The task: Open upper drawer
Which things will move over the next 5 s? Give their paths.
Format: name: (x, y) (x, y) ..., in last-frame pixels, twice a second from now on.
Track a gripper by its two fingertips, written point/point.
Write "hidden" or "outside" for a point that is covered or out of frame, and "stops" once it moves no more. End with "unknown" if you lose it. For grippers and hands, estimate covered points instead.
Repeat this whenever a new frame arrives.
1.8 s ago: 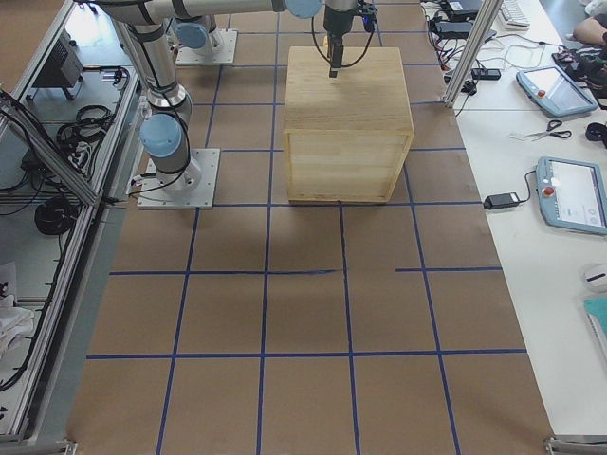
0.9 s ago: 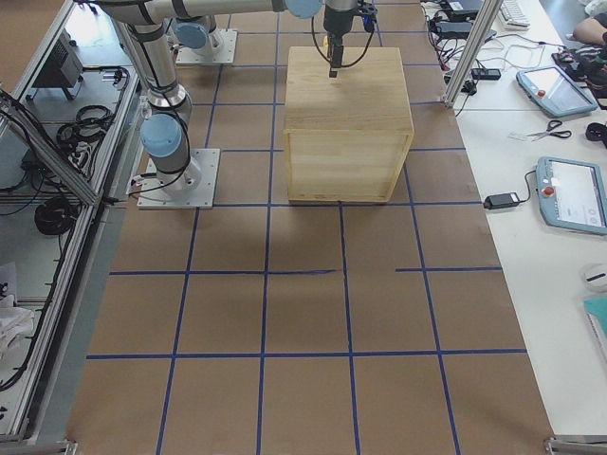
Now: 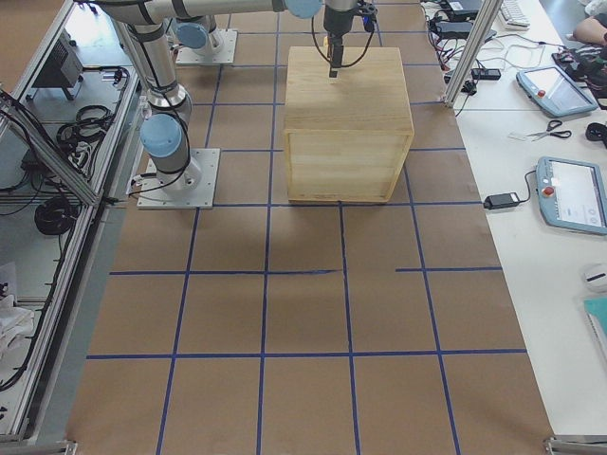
right gripper: (340, 36)/(340, 31) (341, 40)/(341, 35) (342, 44)/(342, 40) (343, 53)/(343, 48) (343, 60)/(343, 56) (343, 63)/(343, 59) (342, 65)/(342, 61) (342, 65)/(342, 61) (342, 65)/(342, 61) (342, 62)/(342, 59) (342, 56)/(342, 52)

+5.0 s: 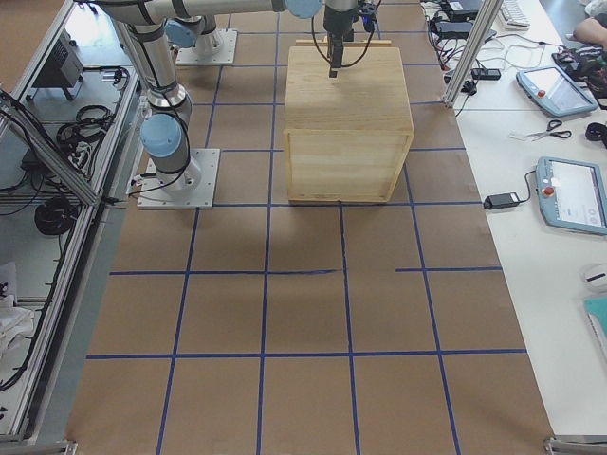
wooden upper drawer: (344, 82) (344, 75) (344, 68) (344, 62) (344, 56) (343, 52) (343, 49) stops
right gripper: (342, 56)/(342, 52) (342, 49)/(342, 46) (341, 43)/(341, 39) (341, 38)/(341, 34) (341, 33)/(341, 29) (341, 29)/(341, 26) (341, 27)/(341, 23) (340, 25)/(340, 21) stops

